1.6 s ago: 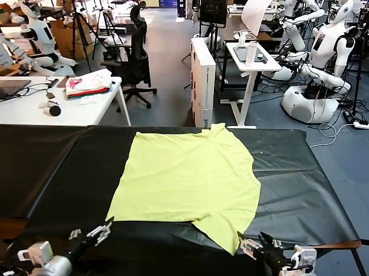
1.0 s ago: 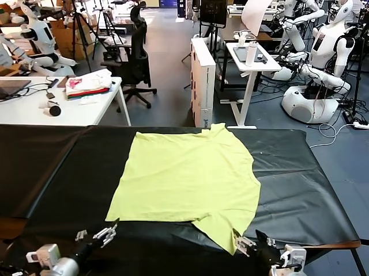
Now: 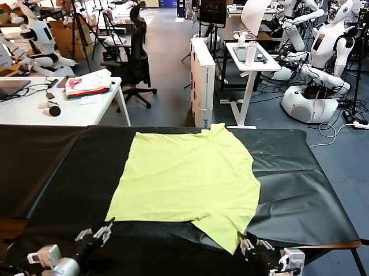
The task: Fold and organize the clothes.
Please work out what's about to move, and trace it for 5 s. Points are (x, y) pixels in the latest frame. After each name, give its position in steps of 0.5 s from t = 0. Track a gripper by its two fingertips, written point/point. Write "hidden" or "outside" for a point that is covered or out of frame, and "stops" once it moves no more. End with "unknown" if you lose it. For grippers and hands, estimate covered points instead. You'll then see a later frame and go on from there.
yellow-green T-shirt: (190, 180) (190, 189) (190, 197) (189, 191) (188, 182) (189, 178) (190, 177) (190, 177) (190, 177) (190, 177) (188, 180)
robot's left gripper: (101, 221)/(116, 218) (103, 222)/(105, 222) (93, 228)/(95, 228) (97, 205)/(99, 204) (101, 191)/(103, 190) (108, 187)/(109, 187) (111, 183)/(112, 183) (98, 189)/(115, 186) (103, 204)/(124, 201) (106, 202)/(125, 199) (113, 201)/(115, 201)
robot's right gripper: (250, 236)/(248, 236) (245, 200)/(243, 200) (238, 185)/(236, 185) (240, 179)/(238, 179) (242, 179)/(240, 179) (248, 189)/(246, 190) (251, 206)/(248, 208) (262, 207)/(240, 215) (263, 208)/(241, 216) (253, 221)/(243, 227) (246, 227)/(244, 228)

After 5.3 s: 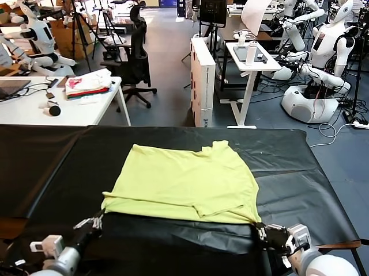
yellow-green T-shirt: (185, 185) (181, 193) (180, 194) (180, 194) (180, 194) (180, 194) (180, 194) (181, 193) stops
robot's left gripper: (105, 206)/(107, 206) (99, 221)/(101, 221) (75, 229)/(100, 226) (80, 197)/(103, 193) (99, 166)/(117, 163) (111, 148)/(128, 146) (115, 150)/(132, 148) (120, 152)/(131, 151) (121, 149)/(124, 149) (117, 155)/(122, 155) (119, 148)/(136, 146)
robot's right gripper: (243, 224)/(241, 225) (251, 188)/(245, 190) (253, 156)/(233, 161) (241, 152)/(223, 155) (239, 150)/(221, 153) (237, 152)/(219, 155) (237, 147)/(219, 150) (232, 150)/(231, 150) (232, 153)/(230, 153) stops

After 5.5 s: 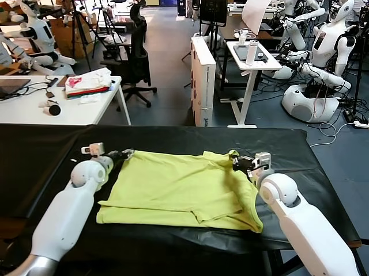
yellow-green T-shirt: (183, 191) (183, 193) (183, 194) (183, 195) (182, 199) (182, 202) stops
robot's left gripper: (120, 149)/(135, 147) (130, 148)/(132, 148) (124, 147)/(126, 146) (112, 158)/(114, 158) (110, 179)/(112, 179) (109, 193)/(111, 193) (99, 199)/(110, 199) (88, 185)/(109, 183) (101, 171)/(121, 169) (111, 176)/(130, 174) (120, 175)/(126, 174)
robot's right gripper: (230, 150)/(229, 150) (236, 152)/(234, 152) (243, 176)/(241, 176) (245, 192)/(243, 193) (244, 195)/(243, 196) (245, 186)/(244, 187) (255, 175)/(237, 178) (257, 173)/(237, 175) (256, 175)/(236, 176) (254, 175)/(236, 176) (248, 175)/(246, 175)

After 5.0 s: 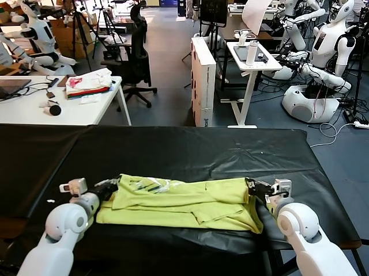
yellow-green T-shirt: (182, 204) (181, 202) (181, 202) (181, 202) (182, 202) (182, 202) (182, 202) (179, 202) (165, 202) (138, 201) (159, 201)
robot's left gripper: (120, 175)/(126, 174) (112, 177)/(114, 177) (107, 177)/(118, 175) (99, 188)/(117, 186) (104, 201)/(120, 198) (110, 202)/(125, 198) (117, 201)/(132, 197) (119, 200)/(128, 198) (111, 197)/(114, 196) (70, 188)/(74, 188) (137, 193)/(140, 193)
robot's right gripper: (248, 175)/(246, 175) (245, 167)/(243, 167) (261, 151)/(241, 155) (269, 162)/(247, 166) (267, 163)/(246, 167) (264, 164)/(243, 168) (263, 164)/(241, 168) (263, 164)/(241, 167) (262, 164)/(240, 167) (277, 175)/(253, 177) (283, 183)/(259, 184)

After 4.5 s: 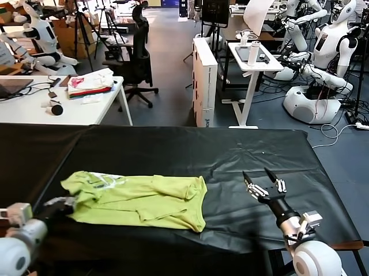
yellow-green T-shirt: (138, 201) (159, 201) (165, 201) (166, 201) stops
robot's left gripper: (70, 188)/(74, 188) (137, 193)/(140, 193) (171, 193)/(173, 193) (182, 194)/(184, 194) (183, 196)/(187, 195) (193, 203)/(210, 197) (174, 179)/(190, 176) (150, 181)/(169, 179) (148, 183)/(167, 181) stops
robot's right gripper: (277, 175)/(253, 177) (283, 183)/(259, 184) (280, 184)/(256, 185) (276, 184)/(252, 186) (264, 184)/(241, 187) (228, 191)/(208, 205) (194, 212)/(183, 240) (187, 208)/(181, 236) (189, 211)/(186, 231) (198, 220)/(197, 223) (200, 214)/(199, 220)

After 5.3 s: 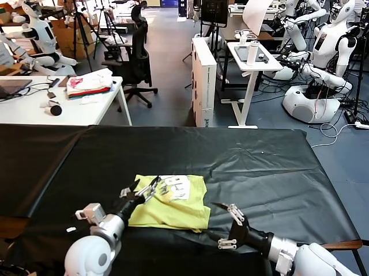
yellow-green T-shirt: (168, 202) (168, 202) (168, 202) (168, 202) (162, 202) (130, 199) (106, 195) (134, 197) (163, 199) (169, 199) (168, 200)
robot's left gripper: (142, 181)/(161, 178) (133, 182)/(151, 180) (129, 189)/(146, 185) (129, 191)/(145, 186) (139, 189)/(142, 188) (118, 186)/(121, 185) (71, 166)/(74, 166) (150, 173)/(153, 172) (185, 186)/(201, 184) (154, 170)/(174, 170) (142, 173)/(162, 172)
robot's right gripper: (219, 191)/(206, 214) (255, 160)/(234, 173) (260, 158)/(238, 170) (260, 156)/(238, 168) (262, 155)/(239, 166) (263, 156)/(240, 167) (267, 157)/(243, 167) (264, 166)/(242, 174) (238, 189)/(219, 192) (210, 198)/(193, 200) (199, 199)/(194, 200)

